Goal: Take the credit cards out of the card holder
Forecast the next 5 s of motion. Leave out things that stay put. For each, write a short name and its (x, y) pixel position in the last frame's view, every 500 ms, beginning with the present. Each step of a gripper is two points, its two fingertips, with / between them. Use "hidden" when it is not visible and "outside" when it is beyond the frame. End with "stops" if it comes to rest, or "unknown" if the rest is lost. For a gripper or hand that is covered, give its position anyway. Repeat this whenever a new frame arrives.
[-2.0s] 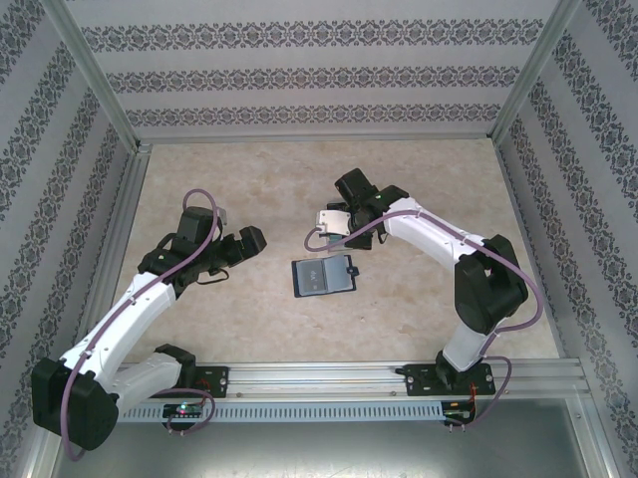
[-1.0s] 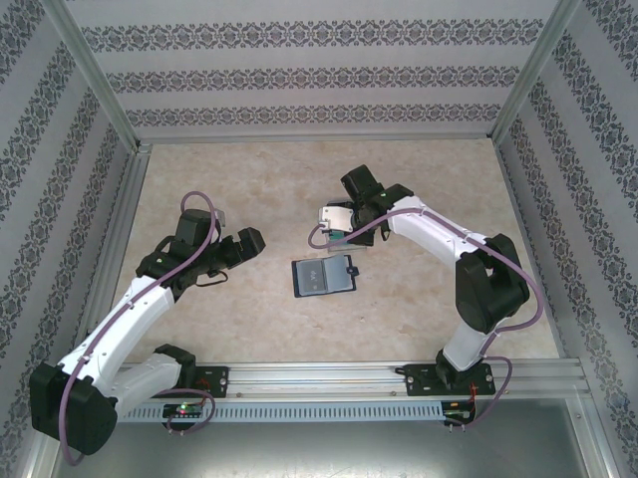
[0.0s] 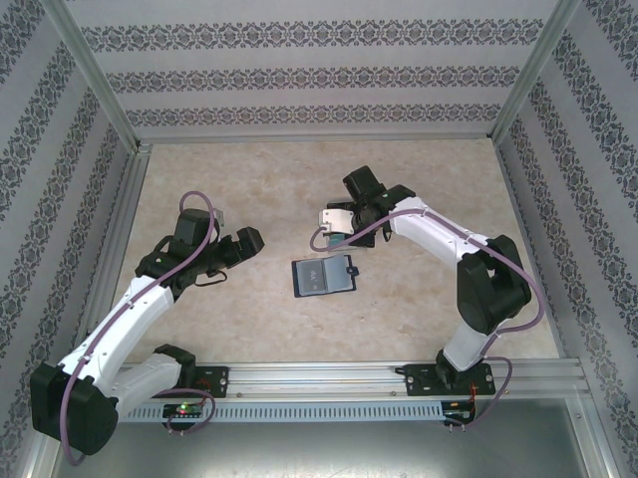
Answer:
dark blue card holder: (324, 276) (324, 276) (324, 276) (324, 276) (324, 276) (324, 276) (324, 276) (317, 276) (305, 275) stops
black VIP card: (311, 277) (311, 277) (311, 277) (311, 277) (311, 277) (311, 277) (311, 277) (304, 276) (293, 273) stops
robot's left gripper: (231, 257)/(260, 242) (231, 257)/(260, 242) (231, 257)/(260, 242) (230, 258)/(259, 244) (230, 258)/(259, 244) (237, 261)/(265, 246) (258, 267)/(279, 254) (275, 269)/(293, 260) (282, 275)/(296, 267) (285, 276)/(299, 269) (295, 275)/(308, 269)
robot's right gripper: (349, 234)/(349, 234) (350, 232)/(350, 232) (348, 233)/(348, 233) (347, 239)/(347, 235) (349, 235)/(349, 228) (346, 221)/(350, 214) (351, 258)/(358, 257) (340, 280)/(347, 280) (331, 282)/(336, 282) stops

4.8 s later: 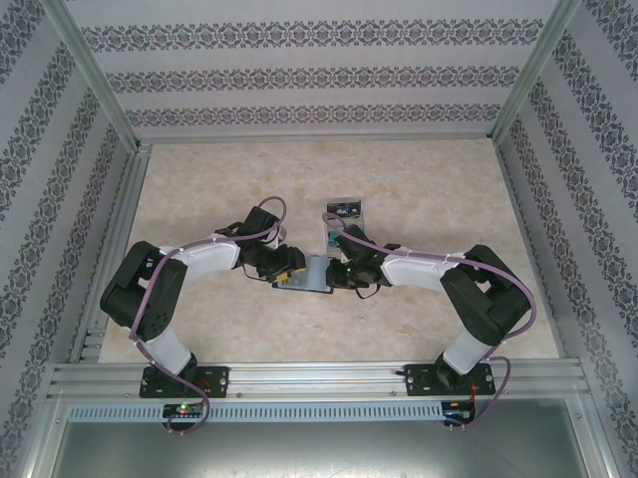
robot's left gripper: (291, 275)/(305, 269) (300, 272)/(313, 266) (295, 267)/(309, 260) (288, 269)/(302, 263) (282, 270)/(297, 264) (285, 274)/(300, 268) (291, 274)/(308, 267) (292, 273)/(317, 261) (291, 265)/(310, 257) (288, 265)/(294, 263) (285, 272)/(291, 270)
robot's right gripper: (330, 281)/(335, 281) (330, 281)/(335, 281) (330, 280)/(336, 280) (330, 280)/(336, 281) (331, 281)/(336, 281) (331, 281)/(336, 282) (331, 281)/(336, 282) (330, 281)/(337, 281) (336, 264)/(344, 265) (311, 265)/(316, 266) (309, 268)/(313, 269)

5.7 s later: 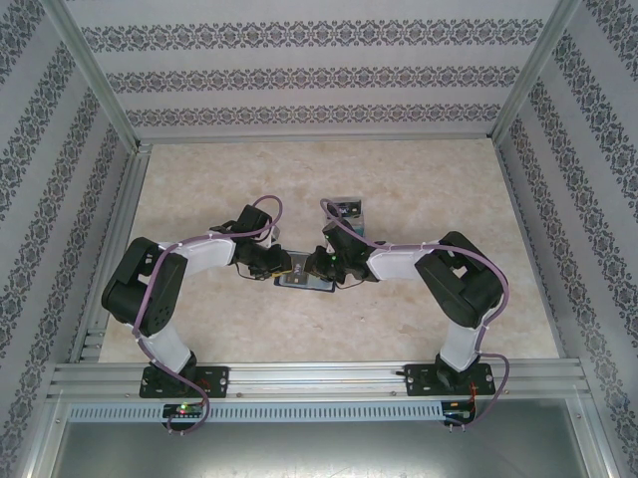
black VIP card: (298, 269) (304, 268) (305, 269) (302, 268) (312, 269) (327, 260) (344, 237) (351, 215) (349, 209) (345, 209) (343, 211)
robot's left gripper: (285, 272)/(291, 270) (285, 273)/(290, 271) (286, 273)/(289, 272) (286, 273)/(289, 272) (288, 273)/(289, 273) (289, 273)/(289, 272) (286, 266)/(293, 263) (267, 247)/(294, 236) (252, 245)/(280, 233) (248, 250)/(276, 238) (246, 251)/(275, 239)
robot's right gripper: (306, 270)/(309, 272) (316, 270)/(316, 271) (315, 268)/(318, 271) (311, 267)/(314, 270) (319, 272)/(320, 272) (339, 266)/(339, 266) (352, 237)/(352, 237) (359, 215)/(360, 215) (351, 204)/(351, 203) (350, 206)/(350, 206) (346, 208)/(346, 208)

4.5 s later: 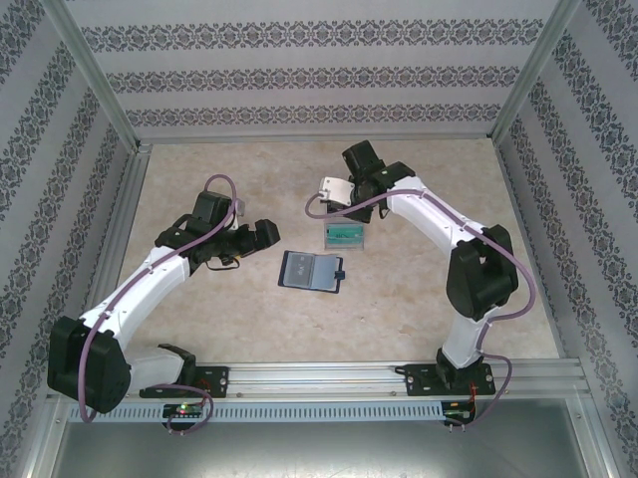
robot's left gripper: (248, 250)/(276, 238) (246, 251)/(275, 239) (245, 253)/(274, 240) (245, 254)/(273, 240) (245, 254)/(274, 241) (245, 255)/(274, 241) (254, 256)/(280, 244) (270, 263)/(287, 254) (282, 271)/(298, 264) (289, 276)/(303, 270) (292, 275)/(307, 269)
robot's right gripper: (350, 206)/(350, 206) (346, 208)/(346, 208) (346, 210)/(346, 210) (347, 209)/(347, 209) (345, 209)/(345, 203) (346, 204)/(347, 196) (346, 188)/(352, 181) (337, 240)/(343, 238) (331, 275)/(338, 275) stops

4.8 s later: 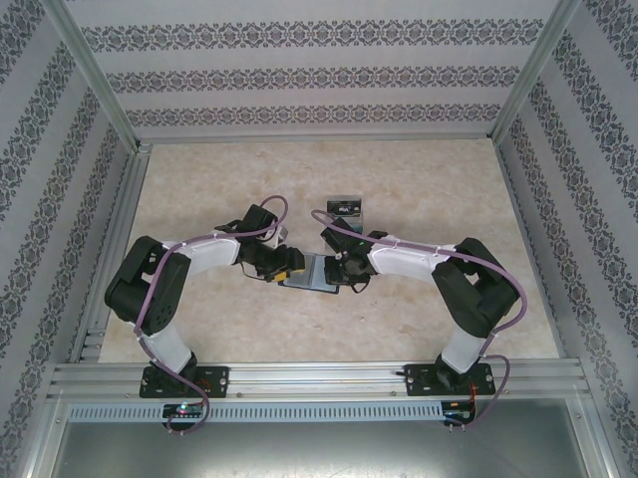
robot's left gripper: (290, 276)/(304, 270) (295, 275)/(312, 268) (307, 274)/(323, 266) (311, 274)/(326, 266) (313, 269)/(328, 261) (309, 267)/(326, 260) (304, 270)/(322, 263) (299, 263)/(319, 257) (297, 269)/(317, 263) (295, 269)/(316, 263) (301, 273)/(322, 267)
robot's right gripper: (332, 279)/(338, 280) (332, 280)/(338, 280) (332, 279)/(337, 279) (331, 278)/(337, 279) (345, 281)/(351, 281) (350, 278)/(359, 280) (345, 277)/(354, 279) stops

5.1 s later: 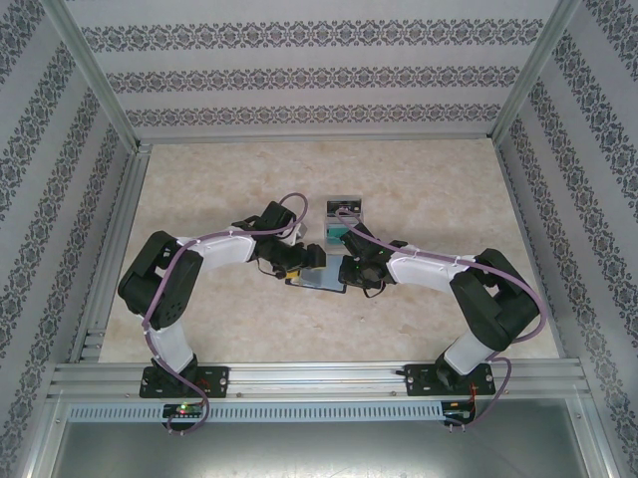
robot's left gripper: (302, 274)/(324, 267) (298, 269)/(322, 263) (297, 264)/(321, 259) (299, 269)/(322, 263) (303, 269)/(327, 262) (304, 268)/(331, 260) (303, 266)/(329, 258) (303, 263)/(313, 260) (300, 267)/(303, 266) stops
robot's right gripper: (345, 277)/(353, 280) (345, 278)/(353, 280) (345, 278)/(353, 280) (345, 278)/(353, 280) (345, 278)/(353, 280) (345, 278)/(353, 280) (352, 277)/(361, 280) (331, 262)/(336, 264) (321, 267)/(324, 268) stops

